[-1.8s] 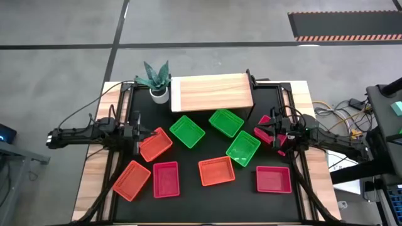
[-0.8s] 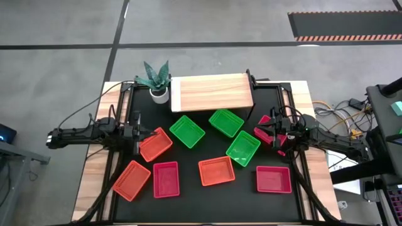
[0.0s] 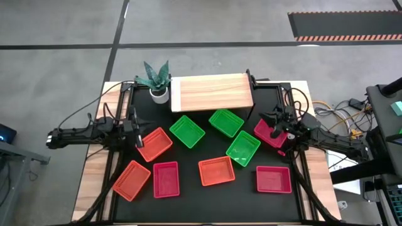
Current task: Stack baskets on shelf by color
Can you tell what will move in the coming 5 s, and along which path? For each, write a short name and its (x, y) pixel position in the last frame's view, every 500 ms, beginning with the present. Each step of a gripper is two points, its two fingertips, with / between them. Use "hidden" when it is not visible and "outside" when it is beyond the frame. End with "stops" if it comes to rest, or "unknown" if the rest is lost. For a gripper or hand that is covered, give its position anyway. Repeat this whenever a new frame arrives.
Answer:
orange basket: (217, 171) (217, 171) (217, 171) (217, 171) (217, 171) (217, 171) (217, 171) (216, 170) (213, 169) (200, 154) (203, 107)
left gripper: (155, 121)/(155, 123) (152, 119)/(152, 121) (149, 117)/(149, 118) (147, 116)/(147, 117) (146, 115)/(146, 116) (146, 115)/(146, 116) (146, 115)/(146, 116) (146, 115)/(146, 116) (145, 114)/(145, 116) (139, 112)/(139, 113) (137, 110)/(137, 112)
right gripper: (258, 115)/(259, 113) (254, 122)/(254, 120) (249, 129)/(249, 127) (235, 147)/(235, 145) (233, 162)/(237, 157) (230, 168)/(238, 163) (227, 170)/(237, 167) (228, 170)/(234, 168) (227, 170)/(229, 169) (212, 164)/(214, 166) (213, 112)/(215, 112)

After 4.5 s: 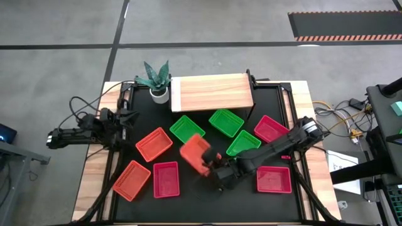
orange basket: (200, 154) (203, 107) (200, 83) (201, 86) (201, 88) (201, 89) (199, 89) (195, 89) (191, 89) (189, 89) (187, 89)
right gripper: (212, 164)/(214, 166) (213, 112)/(215, 112) (209, 89)/(211, 89) (210, 90)/(212, 90) (211, 91)/(213, 91) (210, 90)/(212, 90) (209, 88)/(211, 89) (206, 85)/(208, 86) (202, 82)/(205, 83) (200, 85)/(202, 85) (200, 86)/(205, 87)

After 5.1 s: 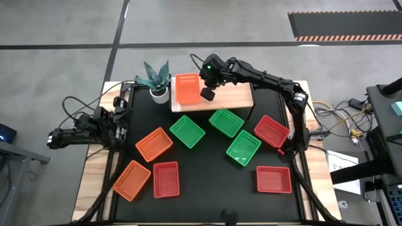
green basket: (187, 131) (187, 131) (187, 131) (187, 131) (187, 131) (187, 131) (187, 131) (187, 131) (191, 131) (198, 142) (208, 147)
left gripper: (133, 108)/(133, 109) (133, 108)/(133, 109) (135, 110)/(135, 112) (142, 115)/(142, 116) (150, 122)/(150, 123) (158, 129)/(158, 131) (166, 136)/(166, 138) stops
right gripper: (200, 87)/(207, 87) (199, 89)/(207, 90) (205, 102)/(216, 102) (205, 130)/(216, 129) (203, 138)/(213, 136) (200, 140)/(210, 137) (197, 143)/(207, 138) (195, 139)/(204, 134) (200, 134)/(203, 131) (208, 143)/(209, 142) (220, 148)/(222, 147)

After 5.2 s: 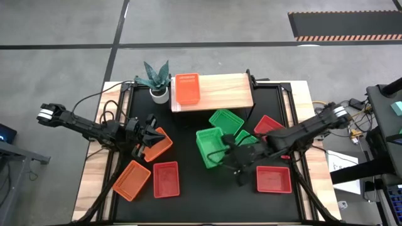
green basket: (213, 148) (224, 107) (220, 92) (215, 87) stops
right gripper: (225, 149)/(227, 148) (235, 112)/(237, 112) (230, 95)/(232, 95) (225, 92)/(227, 92) (224, 91)/(225, 91) (224, 91)/(225, 91) (223, 92)/(226, 92) (222, 91)/(230, 91) (224, 87)/(234, 87) (227, 81)/(234, 82) (226, 79)/(233, 80)

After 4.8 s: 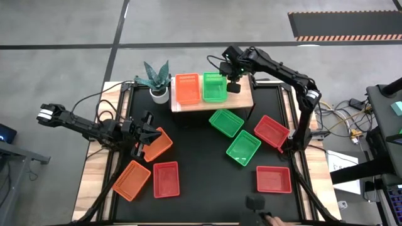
pinkish-red basket: (166, 180) (166, 180) (166, 180) (166, 180) (166, 180) (166, 180) (166, 180) (170, 180) (175, 181) (185, 179) (207, 163)
left gripper: (161, 133)/(161, 134) (161, 133)/(161, 134) (167, 137)/(167, 138) (174, 144)/(174, 145) (174, 154)/(171, 155) (169, 165)/(162, 167) (164, 176)/(153, 178) (164, 180)/(156, 182) (167, 181)/(162, 183) (174, 180)/(172, 180) (197, 164)/(195, 165)
right gripper: (226, 79)/(233, 80) (225, 78)/(232, 79) (226, 84)/(234, 85) (229, 110)/(235, 107) (231, 130)/(235, 126) (234, 140)/(236, 136) (236, 150)/(237, 147) (238, 152)/(239, 149) (240, 152)/(241, 149) (243, 150)/(244, 148) (250, 145)/(250, 143)

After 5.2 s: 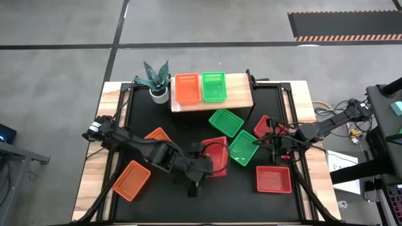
pinkish-red basket: (215, 157) (232, 120) (239, 91) stops
left gripper: (205, 158)/(203, 159) (222, 123)/(220, 124) (229, 95)/(228, 96) (231, 90)/(229, 91) (231, 91)/(229, 92) (231, 92)/(229, 92) (234, 91)/(227, 94) (235, 90)/(224, 93) (217, 127)/(215, 137) (203, 134)/(202, 143) (190, 141)/(190, 149)
right gripper: (252, 144)/(252, 142) (256, 143)/(256, 141) (264, 139)/(264, 137) (266, 137)/(266, 136) (266, 137)/(266, 136) (266, 137)/(266, 136) (266, 137)/(266, 136) (266, 137)/(266, 136) (261, 121)/(262, 119) (256, 104)/(258, 99) (251, 86)/(253, 78)

